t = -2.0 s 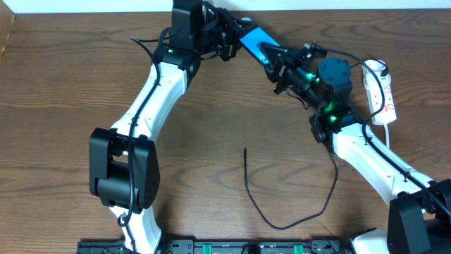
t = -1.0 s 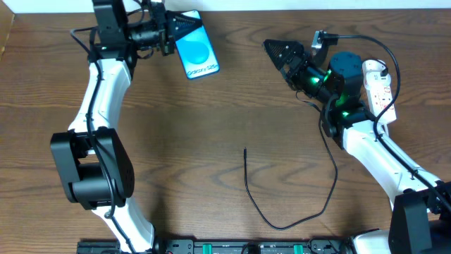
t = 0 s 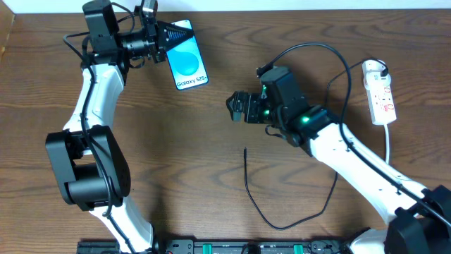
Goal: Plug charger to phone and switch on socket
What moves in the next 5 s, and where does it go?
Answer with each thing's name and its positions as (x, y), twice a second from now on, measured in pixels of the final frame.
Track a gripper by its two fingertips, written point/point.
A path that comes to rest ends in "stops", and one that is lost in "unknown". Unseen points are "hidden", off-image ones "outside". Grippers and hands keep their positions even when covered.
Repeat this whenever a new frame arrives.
blue-screen smartphone: (186, 56) (186, 56) (186, 56) (186, 56) (186, 56) (186, 56) (186, 56) (188, 45) (192, 29) (198, 32) (204, 35)
black charging cable: (329, 152) (329, 152) (329, 152) (329, 152) (329, 152) (329, 152) (326, 147) (311, 132) (308, 130) stops
robot's left gripper: (192, 34)/(192, 34) (192, 34)/(192, 34) (192, 34)/(192, 34) (192, 34)/(192, 34) (192, 34)/(192, 34) (192, 34)/(192, 34) (192, 34)/(192, 34) (186, 18)/(186, 17) outside (205, 8)/(205, 7) (215, 10)/(215, 10)
robot's right gripper: (228, 102)/(258, 105) (228, 135)/(259, 136) (228, 152)/(255, 152) (231, 163)/(256, 165) (237, 159)/(250, 161) (244, 160)/(244, 160) (246, 138)/(246, 138) (221, 86)/(221, 86) stops

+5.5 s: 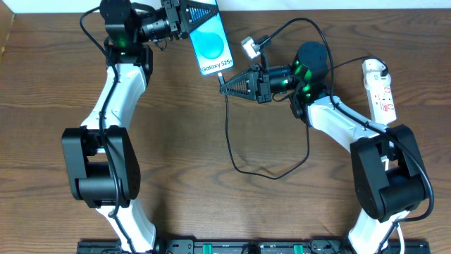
blue-screen smartphone: (210, 38) (211, 39) (212, 41) (213, 42) (211, 44) (205, 47) (198, 47) (201, 53) (219, 83) (234, 107) (247, 124)
black charging cable: (308, 130) (306, 130) (305, 129) (304, 129) (304, 129) (303, 128) (302, 127) (301, 128) (309, 141) (319, 148) (326, 150)
robot's left gripper: (216, 10)/(217, 10) (222, 12)/(222, 11) (223, 16)/(223, 16) (224, 18)/(224, 18) (224, 19)/(224, 19) (211, 23)/(211, 23) (209, 23)/(209, 23) (211, 29)/(211, 28) (235, 65)/(235, 64) (237, 97)/(238, 97) (257, 111)/(258, 111)
robot's right gripper: (221, 88)/(221, 88) (221, 88)/(221, 88) (219, 91)/(219, 91) (219, 91)/(219, 91) (218, 91)/(218, 91) (227, 106)/(217, 86) (244, 71)/(247, 75) (262, 76)/(284, 89) (278, 65)/(304, 77) stops

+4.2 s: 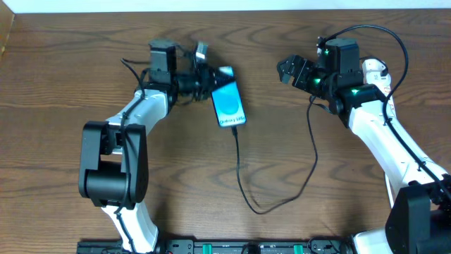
blue-screen smartphone: (227, 97) (239, 114) (249, 128) stops
black charging cable: (315, 147) (322, 149) (328, 151) stops
robot's left gripper: (233, 82)/(234, 82) (245, 103)/(246, 102) (256, 117)/(258, 117) (254, 119)/(259, 118) (250, 119)/(266, 114) (248, 118)/(267, 112) (238, 116)/(258, 109) (231, 114)/(254, 106) (197, 118)/(222, 109) (167, 97)/(198, 88) (166, 97)/(198, 88)

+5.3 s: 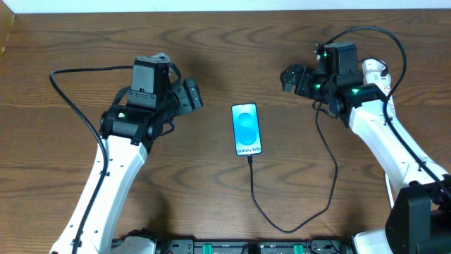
robot's right gripper: (282, 75)/(311, 85) (344, 54)/(378, 69) (395, 64)/(429, 84) (383, 72)/(413, 90) (383, 69)/(414, 86) (382, 71)/(412, 88) (370, 77)/(399, 89) (362, 77)/(389, 87) stops

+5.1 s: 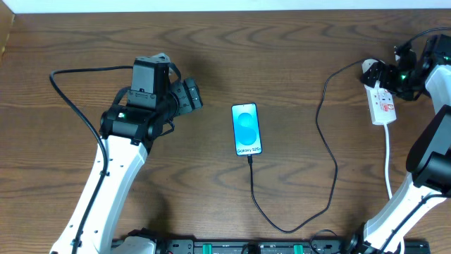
robot's right gripper: (359, 78)/(385, 88) (359, 77)/(384, 87) (360, 78)/(383, 87) (361, 80)/(384, 90) (363, 83)/(386, 94) (375, 72)/(400, 83) (377, 72)/(403, 82) (393, 58)/(421, 70) (399, 50)/(434, 66) stops

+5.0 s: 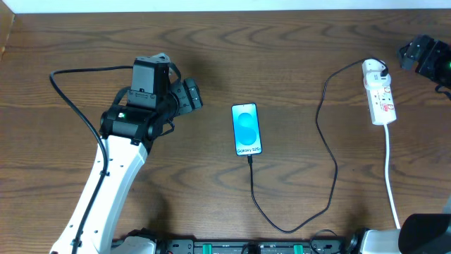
robot's left gripper: (166, 97)/(198, 88) (166, 97)/(198, 88) (166, 97)/(198, 88) (164, 109)/(196, 101) (149, 113)/(181, 103) (131, 132)/(160, 122) (115, 152)/(143, 139) (121, 146)/(156, 144) stops

